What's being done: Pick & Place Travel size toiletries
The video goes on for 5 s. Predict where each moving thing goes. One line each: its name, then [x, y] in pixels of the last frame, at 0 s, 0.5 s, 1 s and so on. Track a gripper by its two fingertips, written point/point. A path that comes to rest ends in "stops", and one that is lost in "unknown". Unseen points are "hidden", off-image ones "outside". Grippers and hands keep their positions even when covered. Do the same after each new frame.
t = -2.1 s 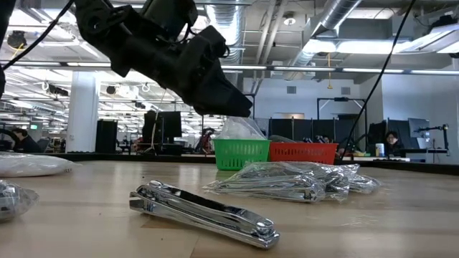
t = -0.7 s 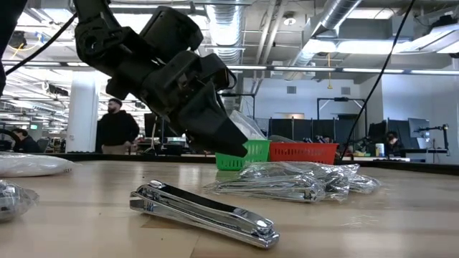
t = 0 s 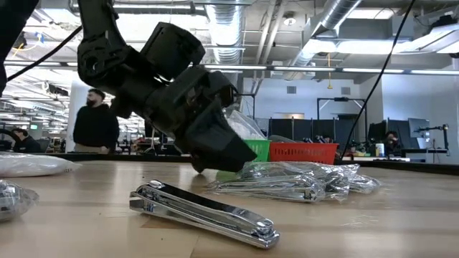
black oval item in clear bag: [301, 177] [311, 181] [309, 182] [301, 161] [293, 104] [288, 51] [284, 30] [278, 9] [276, 3] [277, 5] [278, 9]
robot's left gripper: [253, 172]/[254, 162] [263, 177]/[263, 168] [258, 176]/[258, 176] [254, 148]/[254, 148] [257, 64]/[257, 64] [252, 8]/[252, 8] [253, 7]/[253, 7] outside outside outside outside

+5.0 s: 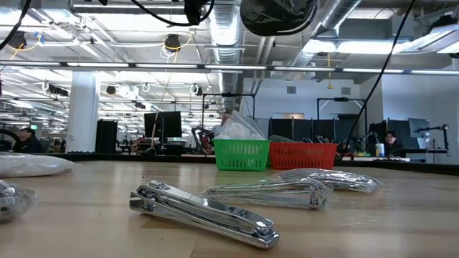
black oval item in clear bag: [278, 9] [279, 32] [277, 69] [279, 85] [280, 103] [288, 129] [290, 131] [290, 132] [290, 132] [289, 135] [289, 138]
robot's right gripper: outside [279, 20]/[279, 21] [275, 58]/[275, 59] [276, 78]/[277, 78] [277, 96]/[278, 96] [284, 124]/[284, 124] [288, 126]/[288, 126] [287, 126]/[288, 126] stops

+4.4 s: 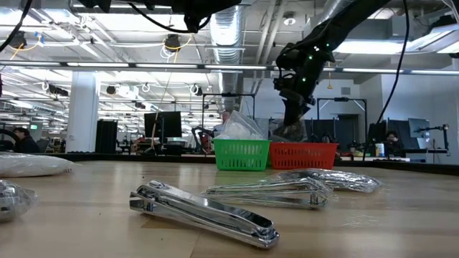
robot's left gripper: outside outside outside outside [241, 1]/outside [240, 4]/outside [240, 1]/outside outside outside outside outside
robot's right gripper: [285, 126]/[289, 126] [284, 126]/[290, 125] [278, 123]/[283, 125] [281, 121]/[284, 126] [282, 112]/[282, 118] [297, 100]/[293, 110] [308, 73]/[297, 88] [335, 36]/[318, 58] [329, 100]/[310, 114] [314, 136]/[303, 142] [308, 134]/[300, 139]

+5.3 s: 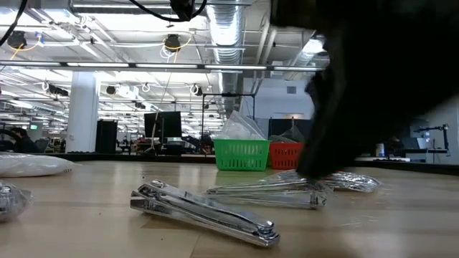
nail clipper in clear wrapper: [266, 193] [257, 193] [255, 193] [255, 154] [267, 43] hidden hidden hidden hidden hidden hidden
robot's right gripper: [307, 165]/[300, 165] [300, 209]/[295, 203] [302, 207]/[300, 204] [306, 155]/[303, 155] [294, 49]/[293, 54] outside [273, 6]/[273, 9] outside outside outside outside

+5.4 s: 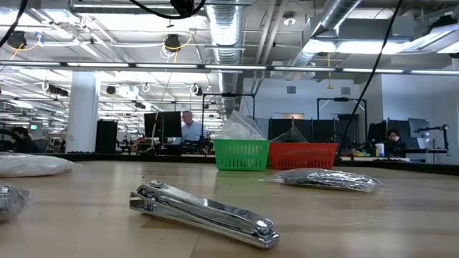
nail clipper in clear wrapper: hidden hidden hidden hidden hidden hidden [237, 23] [239, 57] [235, 93] [235, 103] [237, 112]
robot's left gripper: outside outside outside outside outside outside [234, 14]/[234, 11] [235, 55]/[236, 54] [231, 92]/[233, 91] [234, 100]/[236, 99] [236, 112]/[238, 111]
robot's right gripper: outside outside outside outside outside outside [261, 3]/[263, 14] [275, 11]/[277, 22] [275, 11]/[277, 21] [268, 23]/[271, 30] [267, 32]/[271, 37]

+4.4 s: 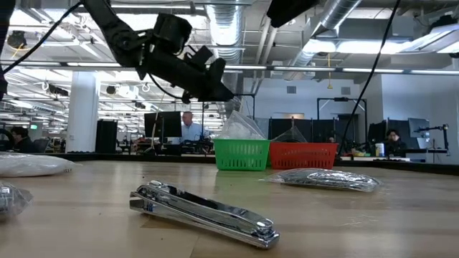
nail clipper in clear wrapper: [235, 102] [237, 110] [238, 117] [236, 118] [234, 127] hidden hidden hidden hidden hidden hidden
robot's left gripper: [231, 98]/[233, 97] [237, 110]/[239, 109] [236, 113]/[239, 112] [234, 109]/[237, 108] [236, 117]/[239, 117] [235, 118]/[241, 116] [242, 123]/[247, 119] [223, 100]/[226, 95] [217, 79]/[217, 73] [217, 71]/[216, 62] [218, 65]/[216, 56]
robot's right gripper: [270, 19]/[273, 27] [267, 32]/[271, 37] [266, 34]/[270, 39] [265, 35]/[269, 39] [264, 36]/[268, 40] [264, 37]/[268, 40] [265, 36]/[269, 40] [266, 36]/[270, 41] [301, 81]/[303, 83] [362, 123]/[359, 121] [384, 164]/[376, 160]

